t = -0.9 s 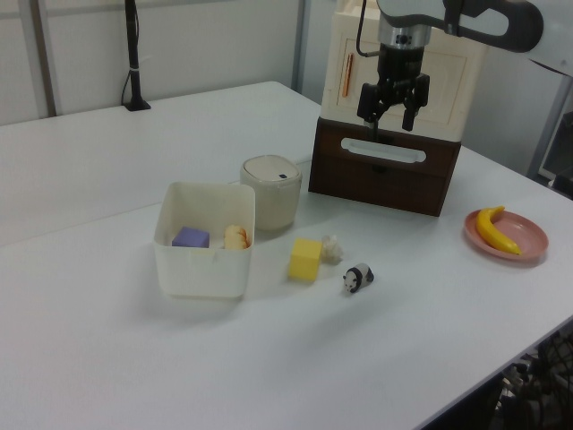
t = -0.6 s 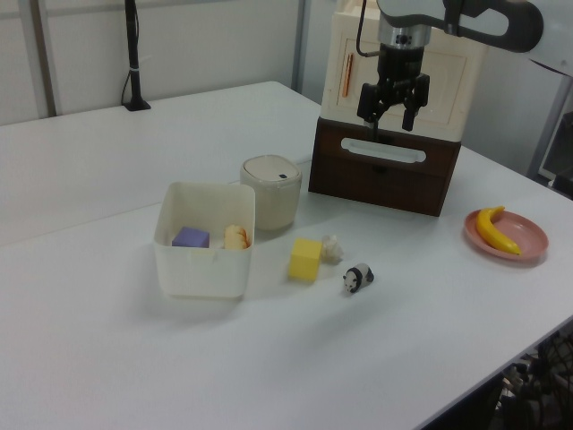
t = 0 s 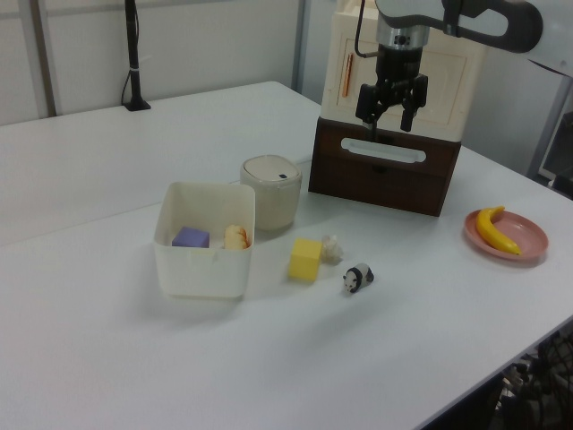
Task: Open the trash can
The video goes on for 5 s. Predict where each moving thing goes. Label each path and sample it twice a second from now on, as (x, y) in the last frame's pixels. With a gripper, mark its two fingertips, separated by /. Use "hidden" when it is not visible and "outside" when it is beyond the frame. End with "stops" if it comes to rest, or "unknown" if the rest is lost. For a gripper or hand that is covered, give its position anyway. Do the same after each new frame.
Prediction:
small cream lidded trash can: (271, 193) (271, 193) (271, 193) (271, 193) (271, 193) (271, 193) (271, 193) (271, 193) (271, 186) (270, 181) (270, 181)
gripper: (404, 131)/(371, 140) (404, 131)/(371, 140) (400, 134)/(370, 142) (367, 140)/(364, 141) (329, 137)/(329, 137) (297, 147)/(296, 147) (285, 164)/(285, 164) (282, 174)/(282, 174) (282, 152)/(282, 152) (308, 126)/(304, 127) (367, 134)/(335, 141)

